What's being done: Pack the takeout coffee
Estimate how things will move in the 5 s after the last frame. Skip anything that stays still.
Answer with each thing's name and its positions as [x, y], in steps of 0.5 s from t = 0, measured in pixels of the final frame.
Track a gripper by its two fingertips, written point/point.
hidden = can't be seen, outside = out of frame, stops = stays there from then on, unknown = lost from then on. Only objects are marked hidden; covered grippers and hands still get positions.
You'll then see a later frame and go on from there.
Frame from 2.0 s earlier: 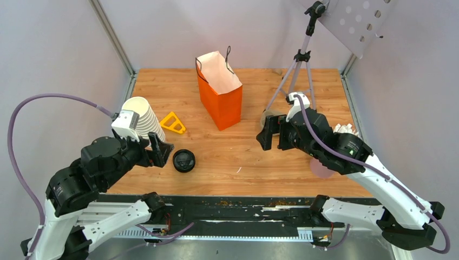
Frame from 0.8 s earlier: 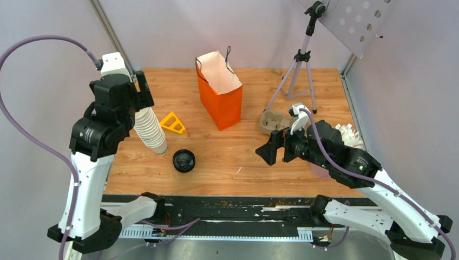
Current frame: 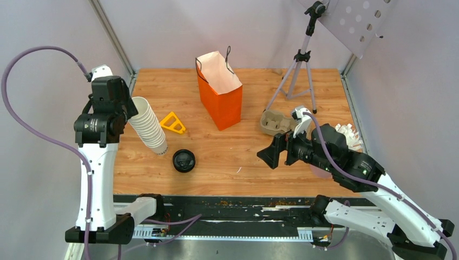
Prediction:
white paper cup: [141, 113] [141, 113] [141, 113] [141, 113] [141, 112] [139, 103] [147, 93] [188, 113] [230, 139] [237, 151] [239, 157]
robot's left gripper: [113, 113]/[127, 107] [119, 115]/[125, 112] [122, 113]/[126, 112] [122, 113]/[125, 111] [124, 111]/[124, 111] [120, 102]/[120, 102] [123, 83]/[123, 83] [174, 103]/[174, 103] [221, 126]/[221, 126] [229, 142]/[229, 142] [230, 147]/[233, 148]
robot's right gripper: [258, 153]/[276, 144] [260, 154]/[278, 145] [259, 153]/[278, 144] [260, 153]/[280, 144] [261, 152]/[281, 144] [262, 152]/[282, 144] [266, 149]/[286, 141] [276, 147]/[297, 141] [281, 150]/[301, 143] [282, 153]/[301, 146] [284, 156]/[303, 148]

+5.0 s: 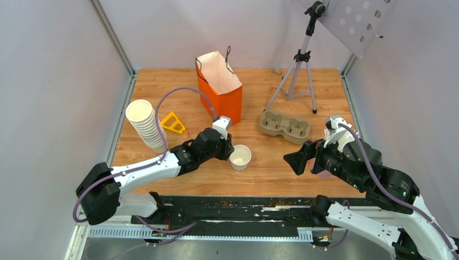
black cup lid: hidden [184, 159] [184, 159] [184, 159] [184, 159] [184, 159] [185, 157] [192, 149] [211, 149] [219, 177] [215, 180]
robot's left gripper: [229, 147]/[233, 149] [206, 133]/[218, 138] [186, 153]/[196, 155] [192, 156]/[198, 157] [195, 159]/[197, 160] [195, 160]/[195, 160] [197, 154]/[197, 154] [201, 147]/[201, 147] [214, 146]/[214, 146] [222, 143]/[222, 143] [208, 162]/[213, 162]
robot's right gripper: [284, 156]/[304, 149] [285, 157]/[304, 151] [282, 157]/[301, 150] [280, 155]/[299, 149] [279, 155]/[298, 149] [280, 155]/[298, 149] [280, 155]/[298, 149] [271, 153]/[288, 145] [241, 151]/[254, 129] [226, 158]/[235, 131] [242, 148]/[258, 127]

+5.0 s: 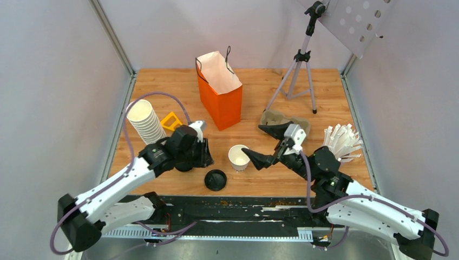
black cup lid: [215, 180] [215, 180] [215, 179] [216, 177] [224, 160] [230, 146] [234, 142] [236, 145] [235, 146] [237, 147] [239, 148]
robot's left gripper: [209, 161]/[213, 162] [203, 173]/[208, 174] [204, 176]/[209, 177] [206, 177]/[206, 177] [215, 152]/[215, 152] [227, 143]/[227, 143] [231, 143]/[231, 143] [234, 147]/[234, 147] stops
robot's right gripper: [242, 148]/[257, 127] [255, 146]/[272, 129] [257, 148]/[273, 131] [257, 149]/[273, 133] [255, 159]/[269, 135] [253, 166]/[265, 135] [236, 160]/[247, 129] [234, 161]/[245, 128] [232, 163]/[242, 132] stops

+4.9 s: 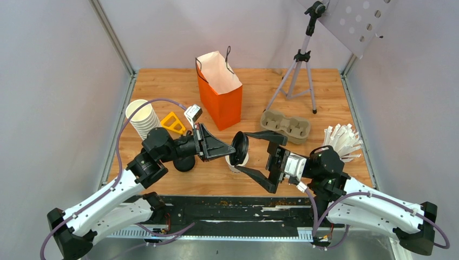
black cup lid: [240, 148] [239, 147] [243, 144] [247, 129] [234, 148] [237, 156] stops
robot's left gripper: [236, 149]/[236, 149] [236, 150]/[236, 150] [233, 149]/[235, 146] [192, 136]/[206, 136] [162, 144]/[180, 148] [156, 146]/[173, 151] stops
robot's right gripper: [235, 166]/[243, 135] [235, 161]/[243, 135] [236, 159]/[245, 134] [241, 138]/[256, 123] [231, 158]/[247, 147] [229, 161]/[244, 150] stops

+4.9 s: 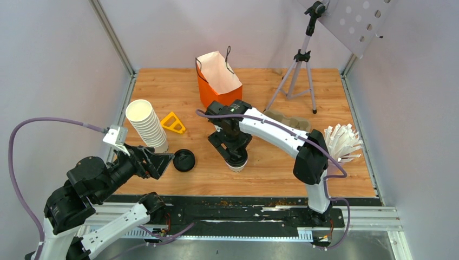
robot's left gripper: [156, 148]/[174, 153] [156, 148]/[174, 153] [156, 148]/[174, 153] [182, 142]/[199, 148] [212, 146]/[224, 149] [219, 154]/[229, 155] [224, 152]/[232, 152] [226, 154]/[230, 154] [228, 156]/[232, 156] stops
robot's right gripper: [229, 159]/[244, 147] [229, 159]/[244, 147] [229, 159]/[246, 146] [242, 152]/[255, 145] [243, 145]/[250, 143] [242, 148]/[248, 146] [242, 149]/[247, 147] [243, 151]/[247, 149] [243, 153]/[249, 151] [248, 158]/[257, 154] [246, 161]/[255, 158]

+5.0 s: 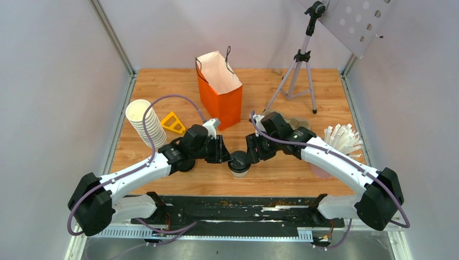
robot's right gripper: [247, 161]/[255, 158] [247, 161]/[255, 158] [246, 162]/[256, 158] [246, 163]/[255, 160] [245, 163]/[251, 162] [243, 162]/[248, 161] [242, 162]/[247, 161] [242, 163]/[246, 162] [243, 163]/[246, 162] [246, 159]/[252, 158] [248, 158]/[253, 158]

